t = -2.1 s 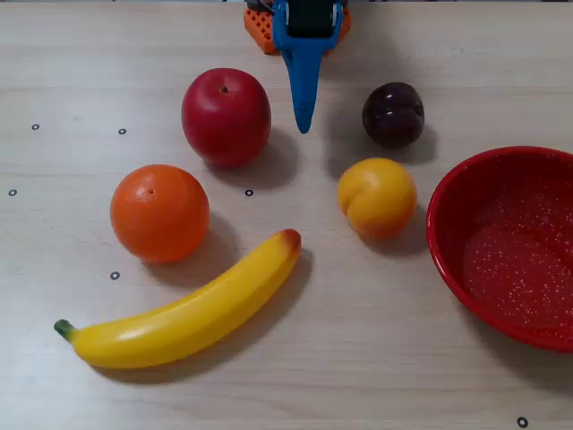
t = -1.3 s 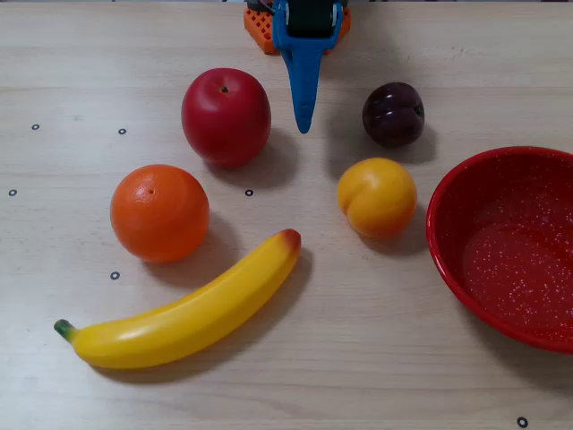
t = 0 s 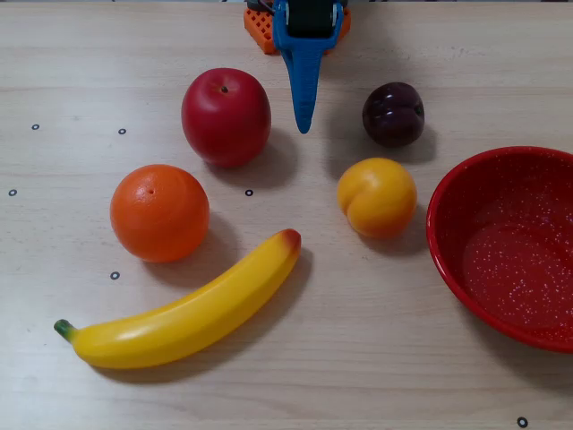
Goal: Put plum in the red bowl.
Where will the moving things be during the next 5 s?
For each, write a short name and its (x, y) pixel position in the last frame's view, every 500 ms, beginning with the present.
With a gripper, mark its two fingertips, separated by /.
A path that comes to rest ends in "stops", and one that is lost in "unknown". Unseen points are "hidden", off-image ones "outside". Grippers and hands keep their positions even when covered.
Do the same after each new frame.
blue robot gripper: (304, 132)/(304, 132) (302, 132)/(304, 132) (302, 133)/(306, 133) (326, 100)/(332, 99) (354, 73)/(363, 71) (358, 59)/(395, 59) (345, 52)/(437, 46) (343, 66)/(444, 58) (350, 97)/(451, 92) (346, 109)/(445, 108) (344, 120)/(439, 123)

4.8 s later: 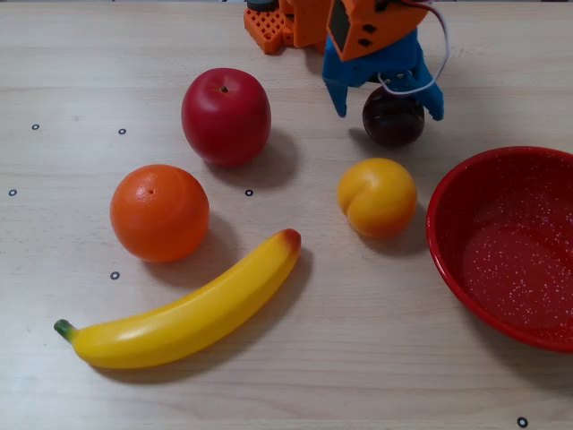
dark purple plum: (393, 115) (393, 115) (393, 115) (393, 115) (393, 115) (391, 115) (393, 106) (407, 86) (421, 65) (502, 89) (564, 141)
blue robot gripper: (342, 116)/(439, 119) (346, 125)/(440, 129) (346, 125)/(438, 129) (352, 124)/(443, 125) (352, 124)/(436, 125) (352, 124)/(428, 125) (357, 116)/(429, 118) (369, 98)/(446, 100) (381, 79)/(462, 82) (460, 112)/(527, 104) (522, 163)/(571, 149)

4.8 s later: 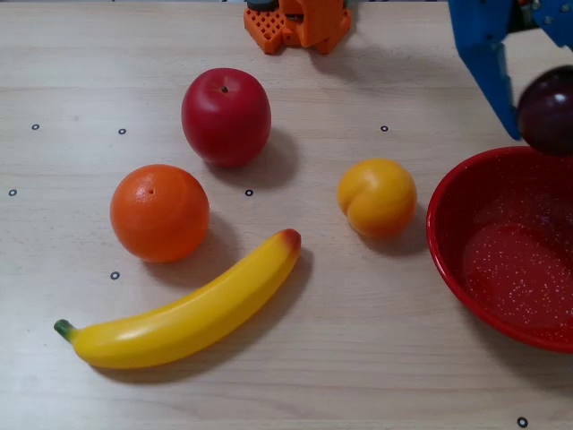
dark purple plum: (561, 110) (569, 188) (565, 241) (561, 258) (571, 276) stops
blue robot gripper: (517, 139)/(571, 124) (530, 199)/(571, 187) (529, 241)/(571, 231) (514, 247)/(571, 235) (511, 245)/(571, 229) (511, 235)/(571, 216) (508, 189)/(561, 193) (472, 142)/(504, 147) (429, 97)/(437, 95) (362, 77)/(368, 76) (311, 75)/(314, 75)

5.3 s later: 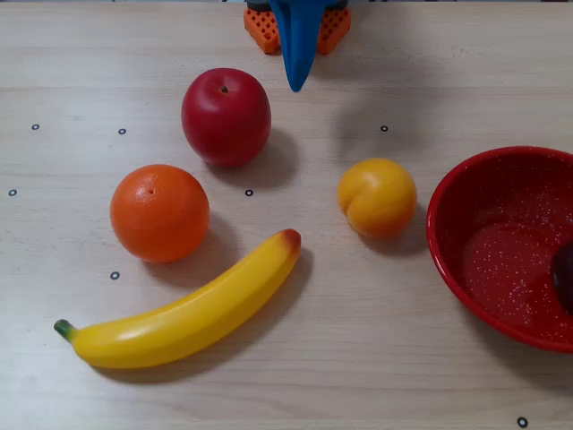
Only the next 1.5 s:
blue robot gripper: (295, 90)/(297, 90) (297, 133)/(300, 133) stops

